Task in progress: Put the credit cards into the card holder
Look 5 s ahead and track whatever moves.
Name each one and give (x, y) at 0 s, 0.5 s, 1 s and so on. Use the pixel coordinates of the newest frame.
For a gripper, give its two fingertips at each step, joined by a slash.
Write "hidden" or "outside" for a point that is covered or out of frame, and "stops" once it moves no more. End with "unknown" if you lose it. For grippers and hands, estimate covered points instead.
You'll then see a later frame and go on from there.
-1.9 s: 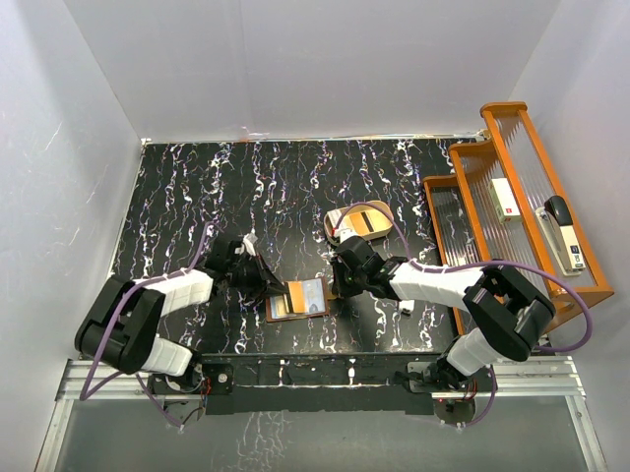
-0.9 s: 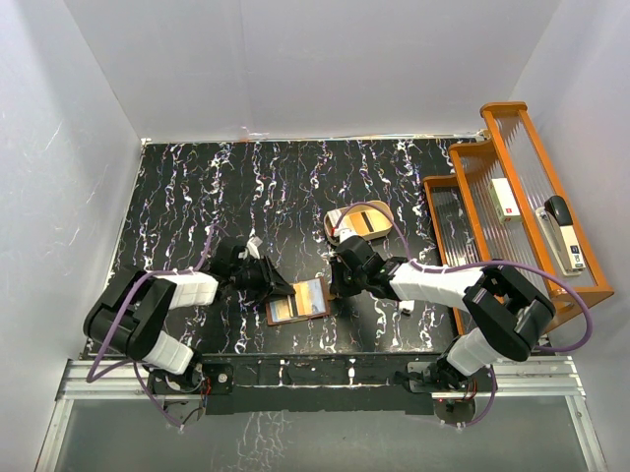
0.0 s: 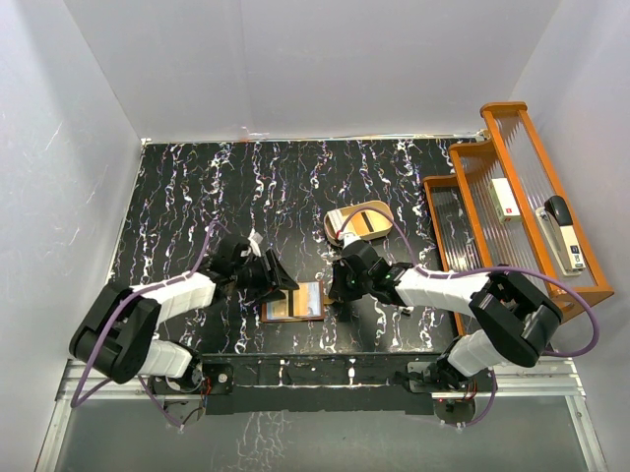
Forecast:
orange card with black stripe: (294, 303) (297, 304) (298, 305) (298, 305) (298, 305) (300, 304) (305, 304) stops
robot's left gripper: (285, 296)/(298, 287) (308, 300)/(318, 292) (294, 297)/(308, 289) (289, 299)/(303, 291) (292, 299)/(306, 291) (293, 298)/(307, 290) (301, 298)/(313, 288) (283, 283)/(298, 273) (270, 294)/(283, 282) stops
robot's right gripper: (330, 295)/(332, 294) (330, 296)/(332, 295) (329, 289)/(339, 287) (317, 289)/(323, 288) (322, 297)/(324, 297) (321, 296)/(323, 296) (321, 296)/(323, 296) (326, 296)/(330, 296) (302, 293)/(305, 293) (292, 302)/(294, 302) (293, 303)/(295, 303)

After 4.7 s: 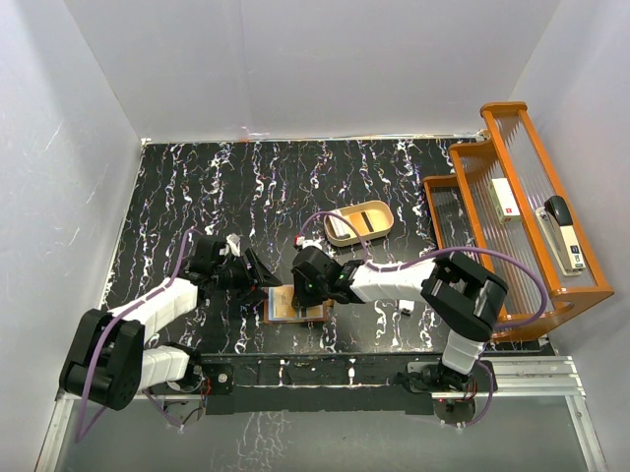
robot's left gripper: (267, 295)/(280, 283) (271, 294)/(283, 283) (271, 296)/(283, 285) (269, 297)/(282, 287) (277, 292)/(285, 284) (285, 290)/(293, 281) (302, 299)/(312, 290) (281, 289)/(295, 282) (267, 298)/(282, 291) stops
robot's right gripper: (294, 304)/(295, 303) (293, 303)/(295, 303) (293, 303)/(295, 303) (293, 303)/(294, 302) (292, 302)/(295, 302) (301, 288)/(308, 286) (333, 234)/(352, 233) (325, 213)/(352, 210) (321, 225)/(347, 221) (322, 226)/(342, 223) (323, 224)/(338, 223)

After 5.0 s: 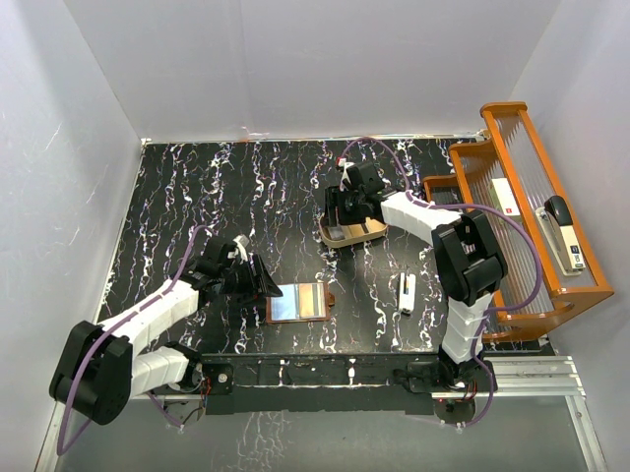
golden orange card: hidden hidden (339, 214) (347, 215) (339, 250) (325, 268) (310, 287) (300, 301) (302, 299) stops
robot's left gripper: (266, 300)/(281, 293) (267, 300)/(281, 293) (261, 304)/(277, 297) (260, 305)/(275, 298) (266, 309)/(277, 302) (267, 310)/(275, 304) (270, 302)/(271, 301) (269, 309)/(270, 308) stops
robot's right gripper: (323, 225)/(339, 223) (328, 221)/(334, 220) (337, 212)/(339, 212) (352, 209)/(354, 208) (334, 250)/(336, 249) (305, 287)/(306, 287) (300, 289)/(302, 289) (299, 293)/(303, 292) (302, 287)/(304, 287) stops

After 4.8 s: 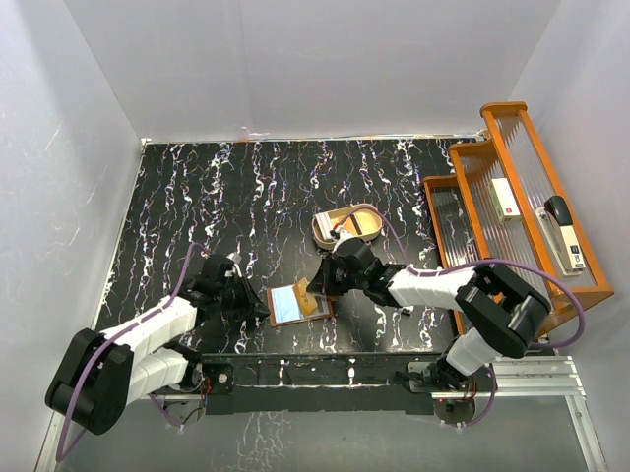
golden orange card: (305, 296) (304, 297) (304, 297) (303, 298) (303, 299) (303, 300) (301, 301) (297, 303) stops
robot's left gripper: (267, 311)/(269, 310) (268, 311)/(269, 310) (269, 311)/(270, 310) (269, 311)/(271, 310) (271, 312)/(272, 311) (272, 312)/(273, 311) (272, 312)/(274, 311) (273, 311)/(274, 311) (273, 311)/(275, 310) (266, 309)/(275, 303) (259, 287)/(278, 279)
robot's right gripper: (308, 287)/(309, 288) (306, 288)/(308, 288) (305, 289)/(306, 290) (306, 292)/(310, 293) (308, 293)/(310, 293) (303, 295)/(311, 296) (305, 295)/(316, 296) (296, 299)/(307, 300) (291, 301)/(303, 301) (292, 293)/(306, 290) (311, 234)/(335, 230)

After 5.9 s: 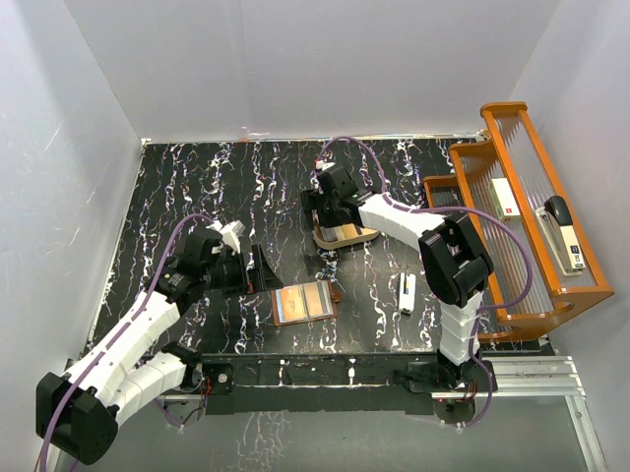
black card: hidden hidden (322, 232) (321, 231) (321, 228) (323, 235) (327, 246) (316, 257) (305, 258) (300, 261) (299, 266)
robot's left gripper: (255, 290)/(282, 284) (256, 289)/(282, 284) (256, 289)/(283, 284) (256, 289)/(283, 284) (257, 289)/(283, 284) (255, 287)/(281, 282) (252, 279)/(276, 272) (277, 265)/(286, 259) (285, 259)/(288, 254) (288, 261)/(289, 258) (288, 263)/(288, 262)
robot's right gripper: (306, 227)/(332, 222) (308, 226)/(329, 222) (312, 224)/(325, 222) (317, 223)/(321, 223) (319, 222)/(321, 221) (323, 212)/(325, 212) (333, 225)/(335, 225) (317, 252)/(318, 252) (310, 247)/(311, 247) (309, 250)/(309, 250) (307, 253)/(308, 254)

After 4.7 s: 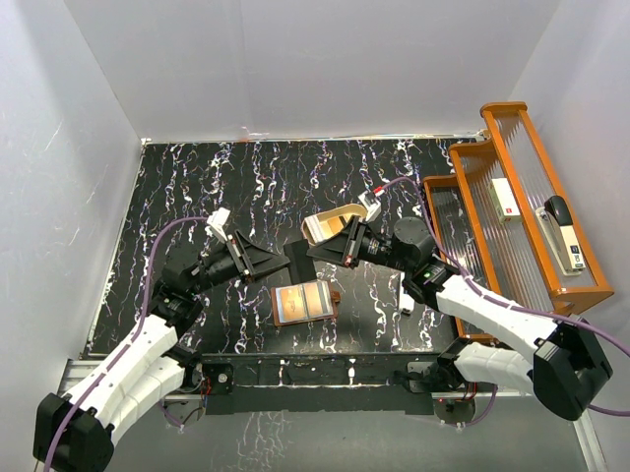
black card: (299, 262) (298, 269) (293, 283) (291, 293) (293, 297) (295, 300) (297, 302) stops
robot's left gripper: (288, 261)/(289, 258) (288, 267)/(288, 266) (283, 279)/(283, 278) (283, 289)/(284, 288) (285, 291)/(286, 290) (287, 297)/(288, 297) (288, 298)/(289, 298) (289, 296)/(290, 295) (288, 302)/(289, 301) (289, 301)/(290, 300) (293, 297)/(294, 296)
robot's right gripper: (307, 251)/(308, 251) (310, 257)/(314, 259) (326, 270)/(340, 270) (327, 287)/(344, 285) (328, 291)/(340, 288) (336, 291)/(340, 290) stops

